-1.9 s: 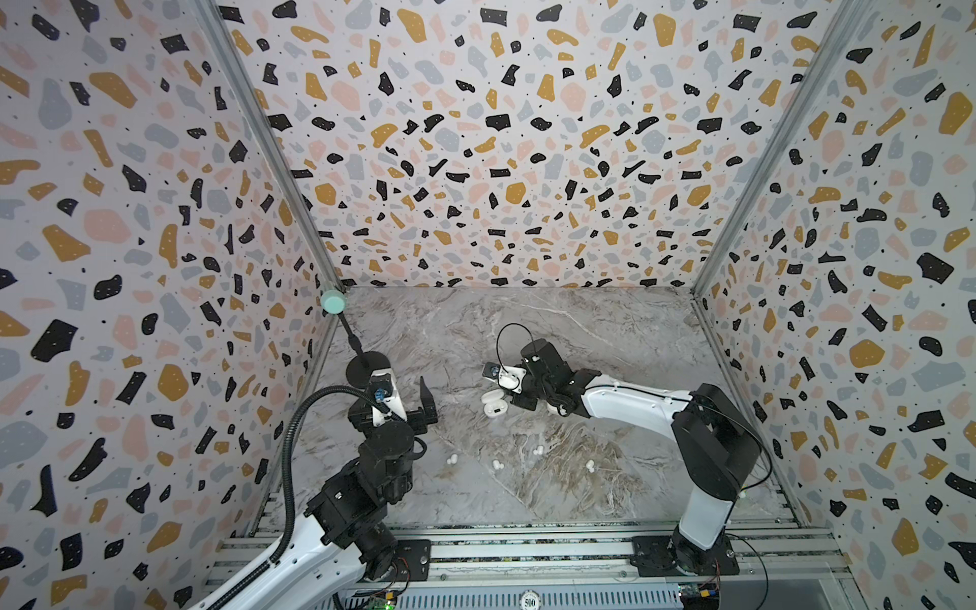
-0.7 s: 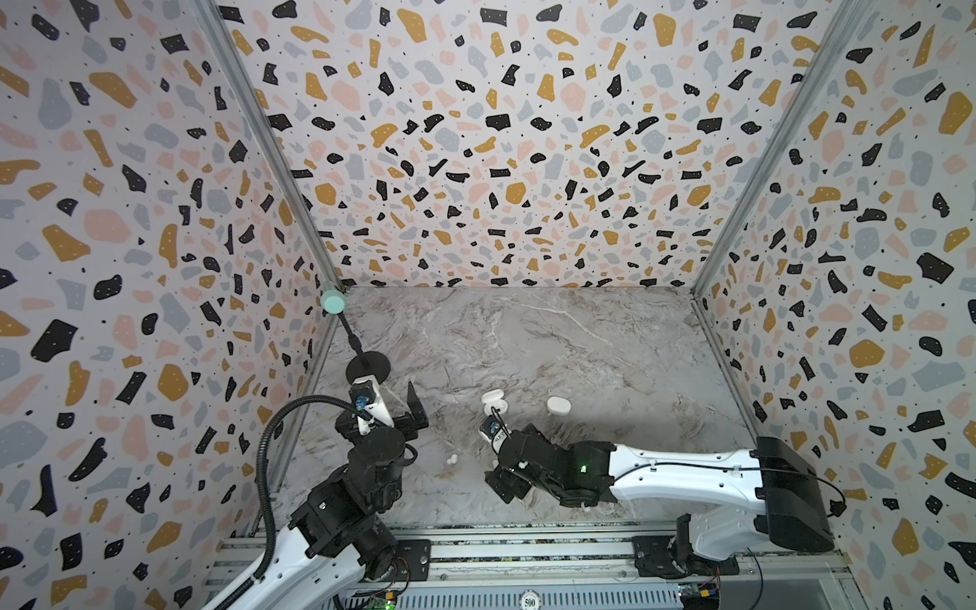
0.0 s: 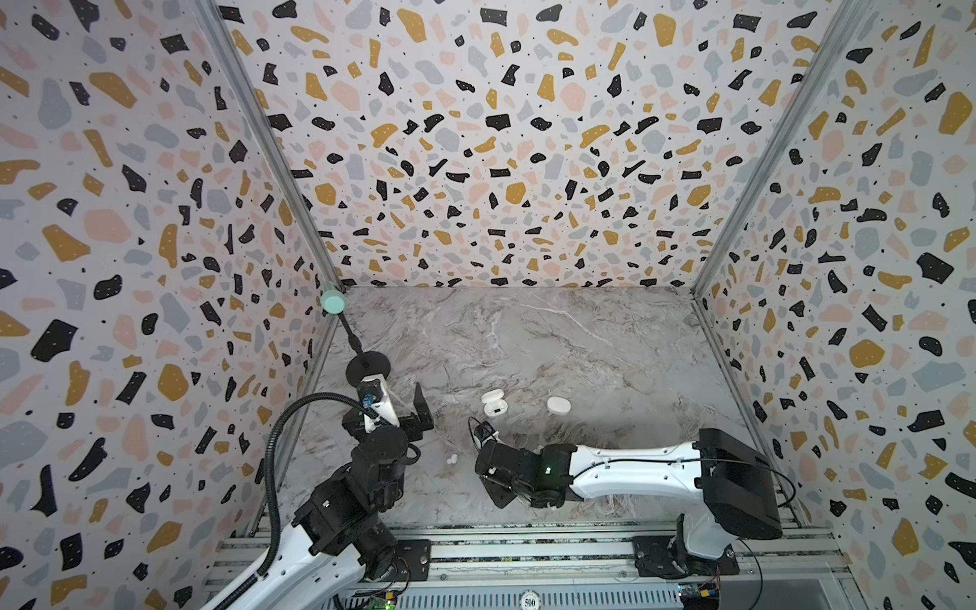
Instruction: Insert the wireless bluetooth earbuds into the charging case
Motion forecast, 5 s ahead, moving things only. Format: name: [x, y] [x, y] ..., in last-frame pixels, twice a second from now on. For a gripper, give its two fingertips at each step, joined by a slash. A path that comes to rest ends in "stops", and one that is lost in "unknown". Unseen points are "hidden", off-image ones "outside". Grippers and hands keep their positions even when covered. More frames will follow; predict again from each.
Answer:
robot's right gripper: [485, 481]/[502, 467] [486, 474]/[502, 463] [486, 471]/[498, 463] [487, 471]/[498, 463] [487, 468]/[498, 462] [488, 470]/[499, 463] [490, 469]/[499, 463] [491, 467]/[499, 461] [493, 464]/[500, 459] stops

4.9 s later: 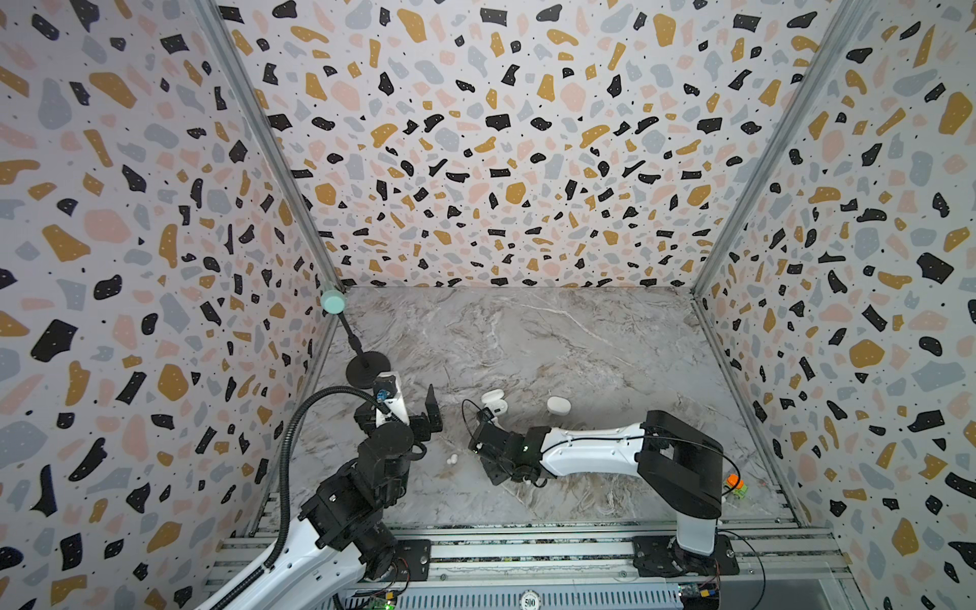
robot's left gripper: [381, 392]/[430, 387] [383, 392]/[432, 388] [385, 392]/[433, 388] [387, 392]/[436, 389] [392, 391]/[440, 391] [394, 391]/[442, 392] [396, 391]/[444, 393] [398, 391]/[446, 393] stops
robot's right gripper: [494, 459]/[501, 455] [493, 455]/[500, 450] [494, 453]/[500, 450] [501, 446]/[506, 442] [508, 404]/[513, 400] [496, 400]/[500, 396] stops

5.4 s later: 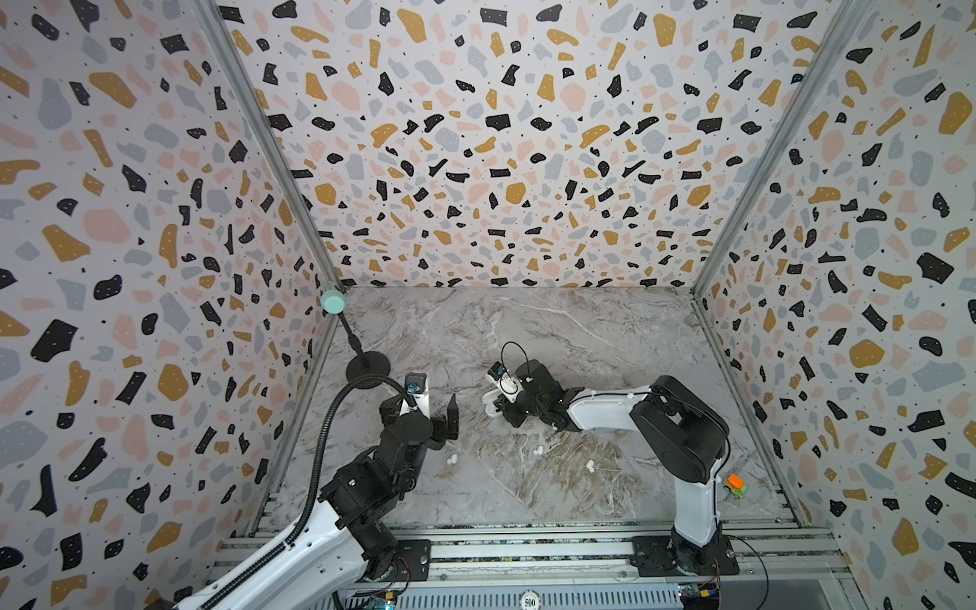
robot's left gripper: [406, 392]/[452, 397] [409, 393]/[455, 398] [410, 393]/[456, 399] [409, 392]/[455, 398] [398, 391]/[445, 393] [369, 391]/[419, 384] stops
robot's right gripper: [495, 403]/[499, 399] [495, 404]/[501, 397] [497, 410]/[509, 397] [501, 420]/[515, 408] [486, 455]/[501, 441] [461, 466]/[479, 458] [457, 466]/[476, 463] [454, 461]/[471, 459] [453, 459]/[467, 457] stops

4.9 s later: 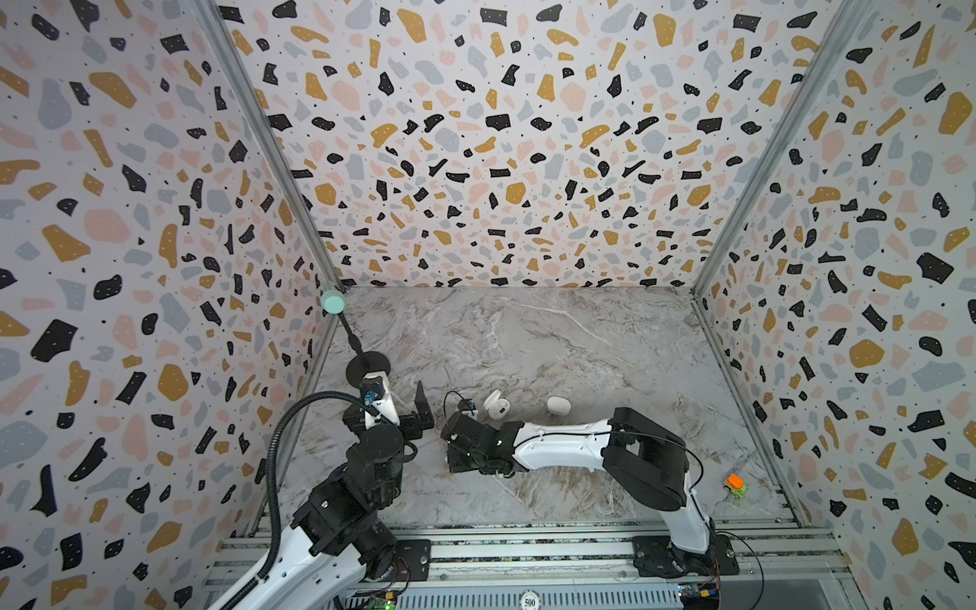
white earbud: hidden hidden hidden [450, 461] hidden hidden [474, 473] hidden hidden hidden hidden
robot's right gripper: [449, 457]/[461, 456] [447, 456]/[460, 455] [452, 457]/[465, 457] [449, 457]/[462, 457] [461, 457]/[473, 457] [473, 460]/[485, 458] [487, 468]/[501, 467] [472, 469]/[487, 465] [470, 472]/[482, 468] stops

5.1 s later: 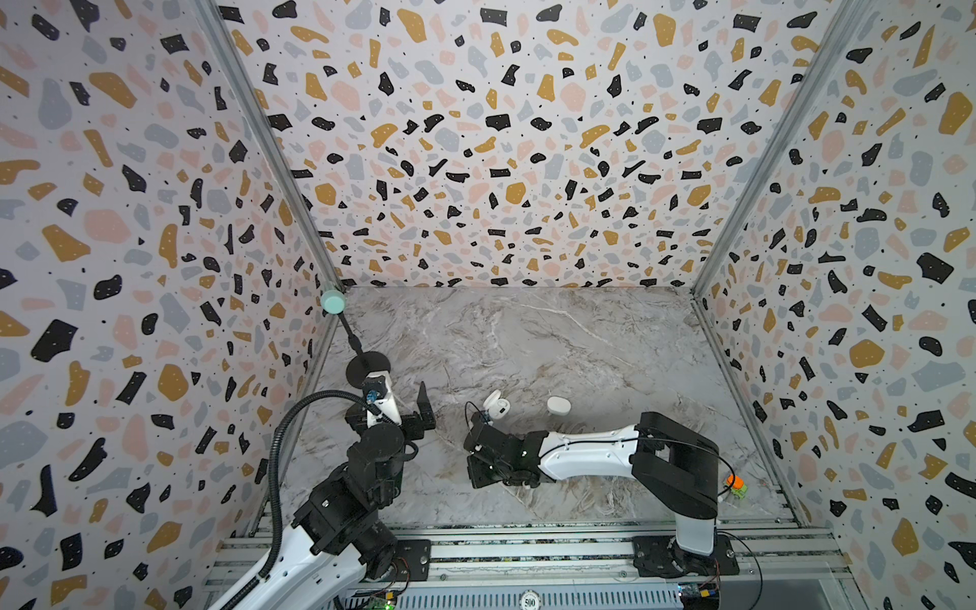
robot's right gripper: [469, 471]/[476, 469] [466, 471]/[474, 468] [463, 469]/[471, 466] [466, 467]/[472, 465] [483, 423]/[489, 421] [501, 410]/[507, 409] [497, 406]/[502, 405] stops

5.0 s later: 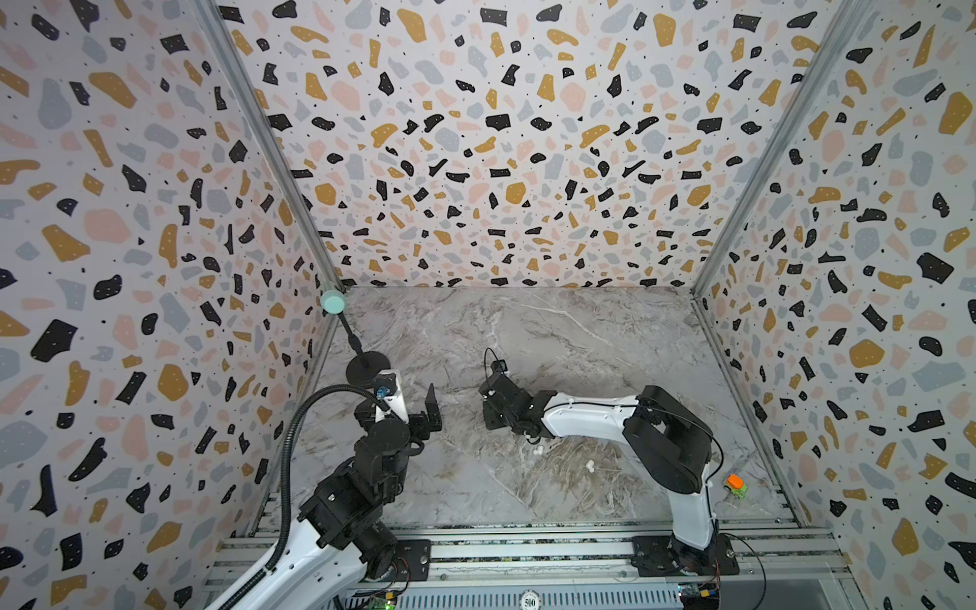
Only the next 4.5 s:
robot's right gripper: [490, 408]/[496, 407] [490, 409]/[495, 408] [489, 410]/[496, 409] [488, 410]/[497, 409] [487, 412]/[497, 411] [480, 408]/[501, 405] [491, 384]/[519, 381] stops

